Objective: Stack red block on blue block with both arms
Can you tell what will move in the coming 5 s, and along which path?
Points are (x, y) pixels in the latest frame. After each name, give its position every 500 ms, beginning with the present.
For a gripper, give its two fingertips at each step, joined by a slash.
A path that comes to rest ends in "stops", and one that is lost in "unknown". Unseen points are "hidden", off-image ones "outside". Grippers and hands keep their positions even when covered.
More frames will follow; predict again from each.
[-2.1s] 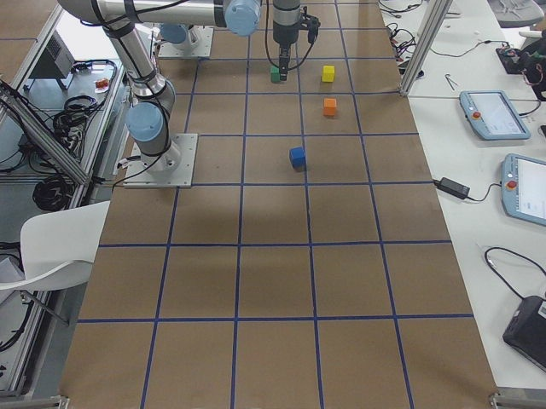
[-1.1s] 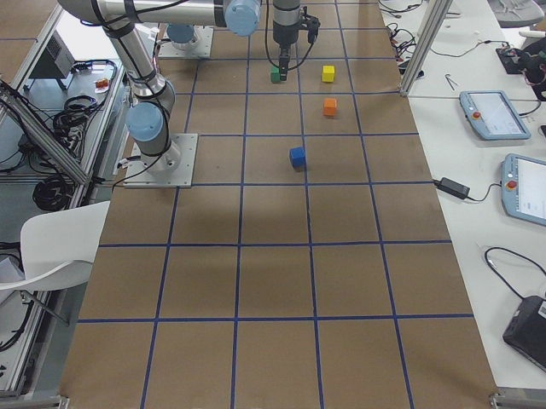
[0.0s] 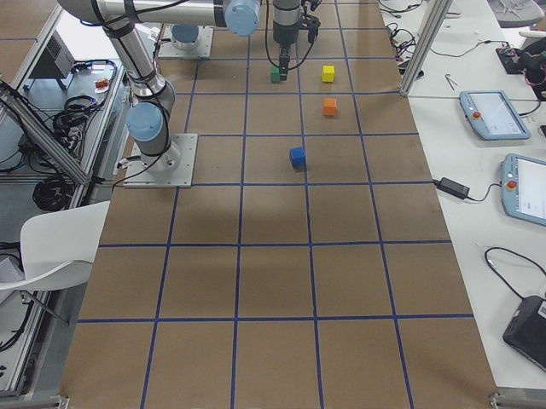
red block: hidden hidden hidden (301, 49) (300, 76) (302, 85) stops
robot's left gripper: (290, 24)/(289, 34) (289, 31)/(289, 39) (295, 31)/(295, 37) (303, 49)/(304, 56) (301, 77)/(303, 84) (304, 82)/(305, 91) (312, 47)/(312, 57) outside/(304, 0) outside outside outside

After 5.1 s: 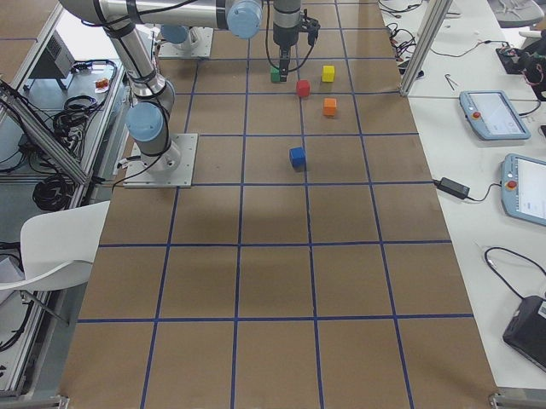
red block: (303, 88) (303, 88) (303, 88) (303, 88) (303, 88) (303, 88) (303, 87) (303, 87) (303, 86) (306, 92) (308, 100)
robot's right gripper: (285, 64)/(283, 82) (287, 71)/(286, 89) (297, 66)/(298, 83) (298, 67)/(300, 83) (298, 70)/(301, 85) (299, 75)/(303, 90) (302, 78)/(306, 93) (301, 85)/(304, 96) (302, 83)/(304, 92) (309, 80)/(310, 89) (308, 95)/(308, 105)

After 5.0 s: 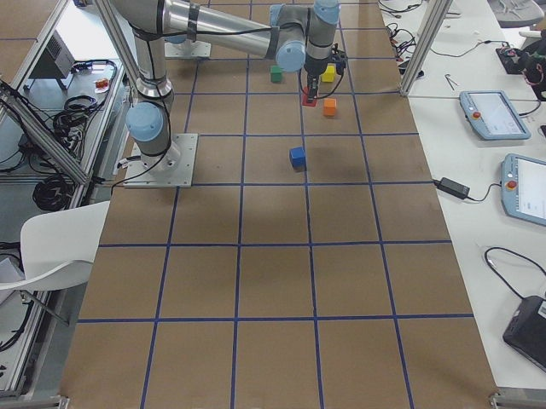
red block: (309, 98) (304, 120) (301, 136) (301, 139) (302, 143) (301, 145) stops
robot's right gripper: (309, 93)/(309, 103) (299, 122)/(301, 132) (299, 132)/(302, 142) (301, 136)/(304, 147) (301, 138)/(304, 149) (301, 141)/(305, 152) (301, 143)/(304, 154) (298, 145)/(302, 156) (299, 144)/(303, 157) (299, 137)/(304, 155) (298, 112)/(303, 132)

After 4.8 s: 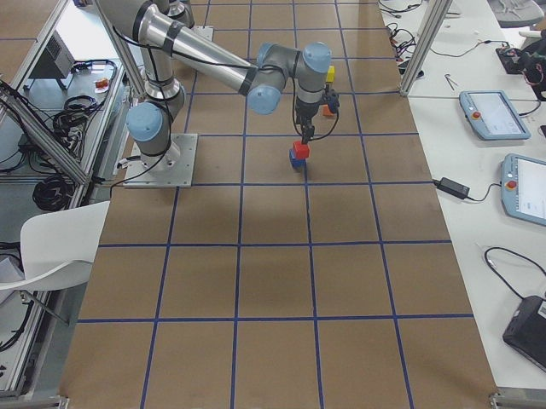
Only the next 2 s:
robot's right gripper: (299, 124)/(304, 143) (297, 95)/(299, 114) (291, 74)/(293, 92) (287, 68)/(287, 85) (286, 66)/(285, 83)

